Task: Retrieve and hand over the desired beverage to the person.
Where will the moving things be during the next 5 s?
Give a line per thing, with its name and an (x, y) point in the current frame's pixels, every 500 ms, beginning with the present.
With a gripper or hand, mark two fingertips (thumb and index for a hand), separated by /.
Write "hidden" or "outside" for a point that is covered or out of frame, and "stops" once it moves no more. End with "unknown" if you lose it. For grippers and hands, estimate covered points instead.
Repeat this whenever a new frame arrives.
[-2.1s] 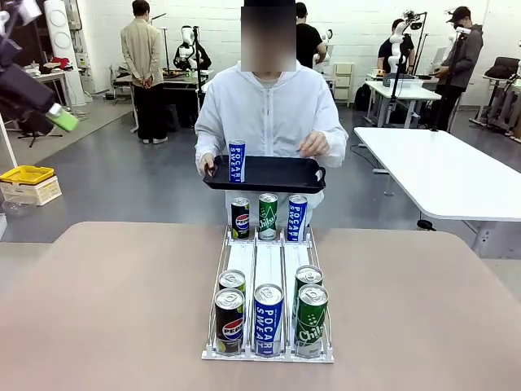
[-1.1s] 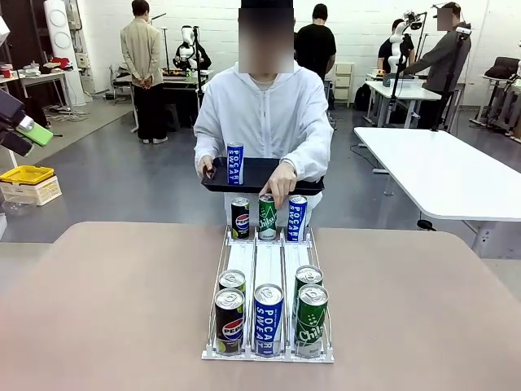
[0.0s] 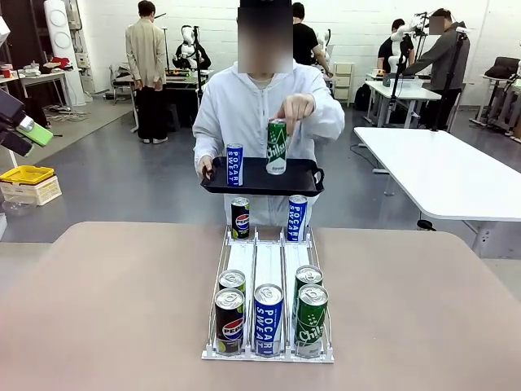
green Chilsung can: (277, 147) (274, 162) (271, 178) (269, 194) (269, 213) stops
hand on the right: (271, 121)/(289, 135) (267, 137)/(285, 152) (264, 154)/(281, 169) (261, 171)/(279, 186) (261, 191)/(280, 204) (306, 167)/(321, 187) (314, 165)/(321, 183) (312, 166)/(316, 183) (313, 163)/(318, 181) (316, 160)/(320, 179) (318, 158)/(322, 176)
robot's right gripper: outside outside outside outside outside outside (512, 199)/(481, 190) (430, 273)/(377, 268) (405, 279)/(352, 275) (407, 279)/(354, 275) (389, 294)/(335, 294)

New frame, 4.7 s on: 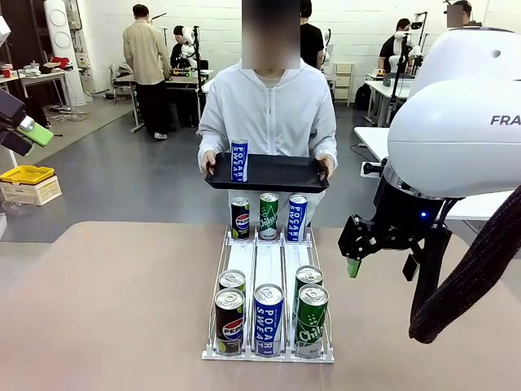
green Chilsung can: (311, 321) (311, 321) (311, 321) (311, 321) (311, 321) (311, 321) (311, 321) (311, 321) (313, 321) (313, 320) (317, 295)
green Chilsung can: (307, 299) (307, 299) (307, 299) (307, 299) (307, 299) (307, 299) (307, 299) (307, 299) (307, 299) (307, 300) (310, 316)
robot's right gripper: (407, 280)/(353, 276) (372, 305)/(319, 307) (348, 306)/(296, 310) (342, 304)/(291, 305) (342, 312)/(292, 314) (341, 314)/(292, 315) (336, 308)/(288, 309) (327, 305)/(303, 307) (326, 306)/(298, 308) (326, 306)/(300, 308) (332, 285)/(301, 286)

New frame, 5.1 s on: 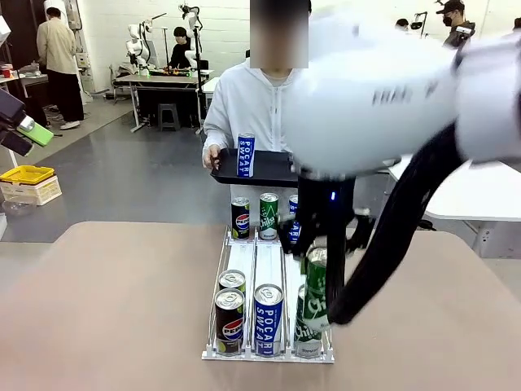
black serving tray: (273, 168) (272, 163) (270, 160) (268, 169) (266, 192) (265, 202) stops
blue Pocari Sweat can: (246, 156) (244, 151) (241, 147) (234, 153) (227, 177) (223, 188) (223, 187) stops
green Chilsung can: (318, 288) (331, 200) (310, 153) (304, 148) (304, 149) (304, 148) (304, 148) (304, 148) (304, 148) (304, 149) (303, 154)
hand on the left: (216, 156)/(217, 168) (214, 152)/(217, 164) (210, 148)/(212, 161) (199, 153)/(203, 168) (186, 175)/(191, 193) (180, 186)/(185, 204) (180, 185)/(185, 204) (181, 183)/(186, 203) stops
hand on the right: outside (329, 147)/(330, 165) (328, 145)/(328, 165) (333, 155)/(334, 176) (337, 176)/(341, 199) (336, 183)/(343, 209) (335, 181)/(343, 208) (336, 180)/(345, 208) stops
robot's right gripper: (337, 273)/(304, 275) (348, 173)/(311, 175) (328, 124)/(296, 124) (319, 133)/(289, 134) (320, 131)/(290, 131) (320, 131)/(290, 131) (320, 131)/(290, 131) (320, 131)/(290, 131) (320, 131)/(290, 131) (320, 131)/(290, 131) (318, 138)/(289, 139)

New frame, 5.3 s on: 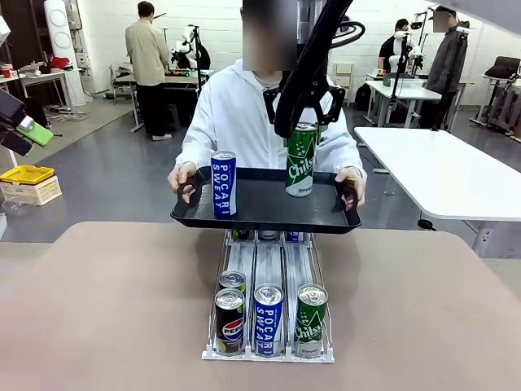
black serving tray: (265, 200) (266, 199) (266, 197) (266, 197) (265, 198) (265, 202) (265, 195) (266, 181) (268, 164) (282, 156) (316, 152)
blue Pocari Sweat can: (224, 183) (225, 183) (225, 181) (225, 182) (225, 183) (225, 187) (225, 180) (229, 166) (235, 150) (254, 143) (313, 140)
green Chilsung can: (301, 160) (295, 163) (289, 173) (285, 180) (285, 183) (284, 187) (284, 180) (284, 167) (283, 151) (299, 142) (344, 135)
hand on the left: (182, 181)/(187, 201) (183, 180)/(188, 200) (183, 178)/(189, 198) (184, 178)/(189, 198) (185, 180)/(189, 199) (185, 183)/(189, 203) (187, 177)/(190, 196) (191, 165)/(194, 182) (198, 150)/(201, 165) (214, 147)/(218, 160) (273, 149)/(278, 164)
hand on the right: (338, 179)/(348, 208) (338, 178)/(348, 206) (339, 178)/(348, 204) (338, 179)/(347, 205) (336, 181)/(345, 207) (335, 184)/(344, 210) (335, 177)/(343, 202) (331, 163)/(339, 187) (324, 148)/(332, 169) (328, 139)/(338, 159) (334, 124)/(342, 131)
robot's right gripper: (315, 144)/(288, 145) (309, 149)/(284, 149) (299, 158)/(275, 159) (297, 168)/(273, 168) (304, 166)/(267, 167) (305, 163)/(266, 165) (307, 153)/(268, 154) (349, 118)/(301, 117) (410, 176)/(359, 175) stops

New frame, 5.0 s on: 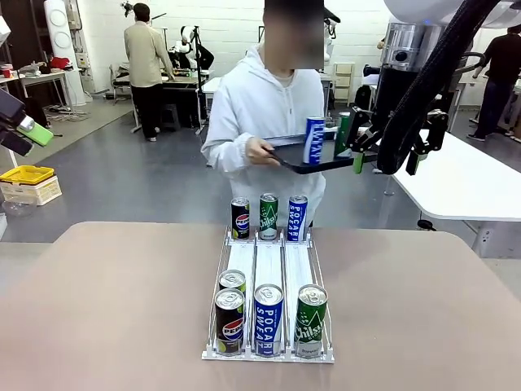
black serving tray: (316, 152) (361, 146) (382, 149) (403, 152) (420, 160) (435, 169) (441, 172) (447, 176) stops
blue Pocari Sweat can: (313, 140) (358, 138) hidden hidden (435, 150) (455, 163) (462, 167) (469, 171) stops
green Chilsung can: (344, 135) hidden hidden hidden hidden (435, 154) (443, 158) (451, 161) stops
hand on the left: (273, 149)/(278, 164) (325, 150)/(331, 162) (357, 152)/(363, 163) (392, 156)/(396, 165) (431, 172)/(434, 178) (455, 184)/(455, 192) (462, 187)/(463, 196) (469, 191)/(471, 200) stops
hand on the right: (334, 124)/(342, 131) (343, 121)/(352, 127) outside outside outside (410, 149)/(410, 154) (416, 152)/(417, 157) (422, 155)/(424, 160) stops
robot's right gripper: (409, 174)/(359, 171) (409, 174)/(359, 171) (409, 174)/(359, 171) (409, 174)/(359, 171) (409, 174)/(359, 171) (460, 129)/(415, 116) (488, 122)/(480, 92) (519, 126)/(516, 100) (515, 137)/(509, 118) stops

